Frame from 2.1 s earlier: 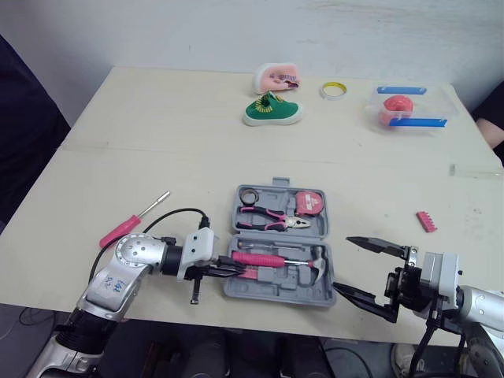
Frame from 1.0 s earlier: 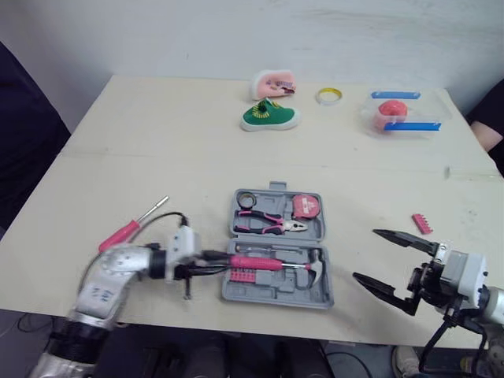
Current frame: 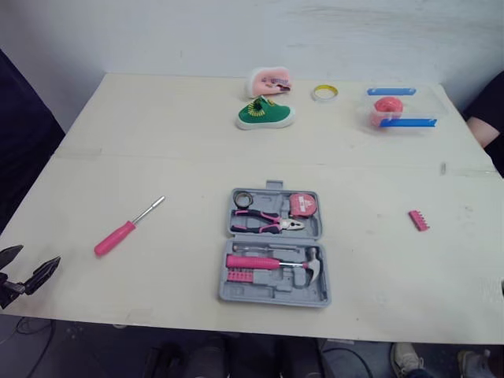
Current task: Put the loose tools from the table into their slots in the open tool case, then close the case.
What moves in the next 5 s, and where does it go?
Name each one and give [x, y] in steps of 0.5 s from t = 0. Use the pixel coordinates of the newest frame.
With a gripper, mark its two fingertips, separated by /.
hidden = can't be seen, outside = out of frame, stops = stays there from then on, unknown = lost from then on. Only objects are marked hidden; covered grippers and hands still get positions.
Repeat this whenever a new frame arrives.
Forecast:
pink bit holder: [422, 221] [422, 221] [422, 221] [422, 221] [422, 221] [424, 221] [362, 245] [300, 269] [286, 274] stops
left gripper: [24, 246]/[61, 257] [127, 223]/[149, 251] [216, 208]/[224, 250] [239, 220]/[243, 266] [240, 220]/[244, 267] [242, 221]/[243, 271] [240, 228]/[239, 278] [237, 234]/[235, 285] stops
right gripper: outside outside [447, 226]/[413, 234] [441, 222]/[410, 228] [433, 216]/[406, 222] [426, 219]/[416, 224] [363, 239]/[357, 250] [301, 259]/[298, 275] [286, 261]/[284, 283] [283, 257]/[281, 287] [280, 254]/[278, 291]

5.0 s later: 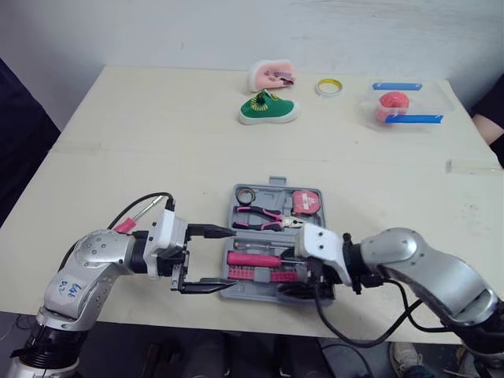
pink-handled screwdriver: [132, 223] [132, 223] [132, 223] [132, 223] [132, 223] [132, 223] [132, 223] [133, 222] [137, 220] [140, 218] [154, 221]
left gripper: [237, 232]/[238, 283] [236, 233]/[237, 282] [235, 233]/[236, 282] [235, 233]/[235, 281] [231, 234]/[232, 281] [138, 219]/[154, 252] [37, 244]/[69, 262] [60, 229]/[91, 247] [87, 226]/[110, 240] [115, 222]/[130, 232] [146, 223]/[154, 232]
right gripper: [280, 254]/[278, 291] [284, 260]/[282, 286] [287, 266]/[286, 281] [291, 272]/[291, 276] [293, 267]/[293, 271] [393, 236]/[383, 256] [480, 244]/[449, 272] [445, 237]/[417, 267] [411, 237]/[390, 274] [378, 236]/[363, 280] [352, 237]/[342, 286]

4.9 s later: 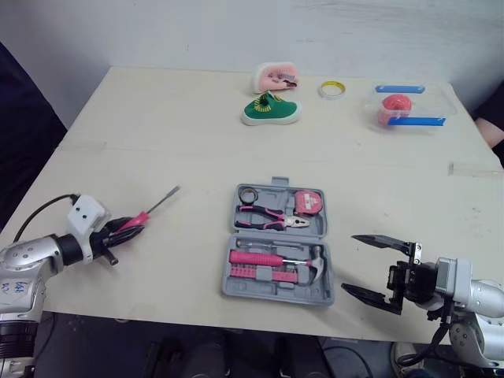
pink-handled screwdriver: [143, 216] [195, 242] [246, 269] [277, 286] [277, 287] [278, 289] [278, 290] [278, 291] [278, 292] [278, 290] [277, 286]
left gripper: [137, 219]/[145, 227] [183, 242]/[190, 252] [229, 264]/[235, 278] [260, 277]/[264, 291] [267, 275]/[269, 285] [275, 273]/[274, 279] [278, 280]/[277, 284] [280, 285]/[278, 289] [261, 254]/[260, 259] [245, 232]/[245, 236] [242, 230]/[241, 234]
right gripper: [351, 236]/[341, 285] [355, 241]/[346, 290] [360, 245]/[351, 295] [362, 248]/[354, 297] [363, 247]/[353, 295] [364, 246]/[352, 293] [363, 249]/[351, 296] [361, 245]/[348, 291] [363, 233]/[348, 267] [355, 229]/[343, 250] [339, 229]/[332, 243]

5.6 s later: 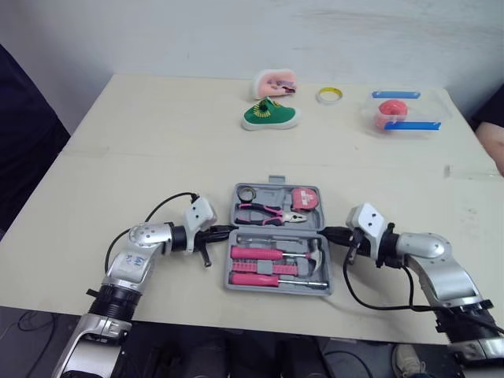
grey tool case: [278, 239] [279, 237] [280, 235] [281, 233] [282, 232] [284, 232] [286, 209] [288, 212] [286, 229] stops
pink bit holder: [285, 269] [286, 268] [286, 266] [287, 265] [288, 264] [291, 263] [291, 247] [290, 241] hidden hidden hidden
pink-handled screwdriver: [276, 281] [277, 280] [278, 278] [279, 277] [279, 276] [283, 276] [282, 259] [281, 251] hidden hidden hidden
left gripper: [239, 227]/[237, 231] [222, 210]/[231, 220] [205, 194]/[225, 210] [214, 192]/[231, 206] [239, 199]/[245, 206] [245, 200]/[248, 205] [245, 180]/[249, 184] [240, 181]/[244, 188] [183, 200]/[198, 219] [170, 180]/[189, 202] [215, 188]/[216, 191]
right gripper: [319, 230]/[318, 233] [340, 222]/[329, 228] [361, 214]/[340, 222] [353, 209]/[335, 217] [325, 207]/[319, 212] [321, 204]/[318, 208] [328, 187]/[325, 191] [339, 193]/[330, 196] [376, 219]/[358, 236] [385, 226]/[365, 248] [336, 272]/[335, 276]

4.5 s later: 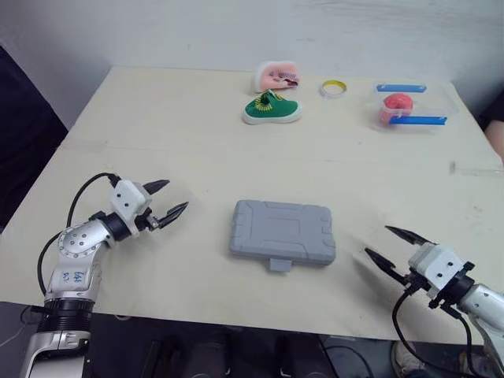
left gripper: [170, 180]/[189, 202] [215, 188]/[216, 191] [257, 188]/[258, 191] [253, 209]/[253, 213] [244, 221]/[244, 224] [270, 207]/[271, 211] [304, 209]/[304, 213] [308, 212]/[308, 215] [305, 213]/[305, 217] [302, 215]/[302, 218] [289, 212]/[289, 215]
right gripper: [385, 226]/[365, 248] [336, 272]/[335, 276] [313, 272]/[312, 276] [316, 243]/[314, 247] [322, 220]/[321, 224] [339, 228]/[338, 231] [335, 235]/[334, 238] [323, 237]/[322, 240] [318, 236]/[317, 240] stops

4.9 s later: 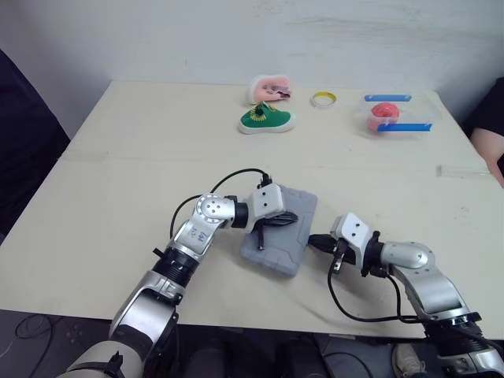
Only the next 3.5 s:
grey tool case: [286, 228] [286, 228] [286, 228] [289, 229] [284, 229] [275, 229] [275, 230] [282, 229]
left gripper: [298, 217]/[298, 220] [255, 194]/[255, 198] [268, 198]/[268, 202] [303, 213]/[303, 217] [309, 218]/[309, 222] [304, 220]/[304, 223] [294, 217]/[294, 222] [240, 196]/[241, 205]
right gripper: [309, 237]/[308, 241] [351, 235]/[351, 239] [352, 237]/[351, 240] [330, 240]/[329, 244] [314, 240]/[313, 244] [302, 238]/[301, 242] [312, 237]/[311, 242] [365, 231]/[362, 241]

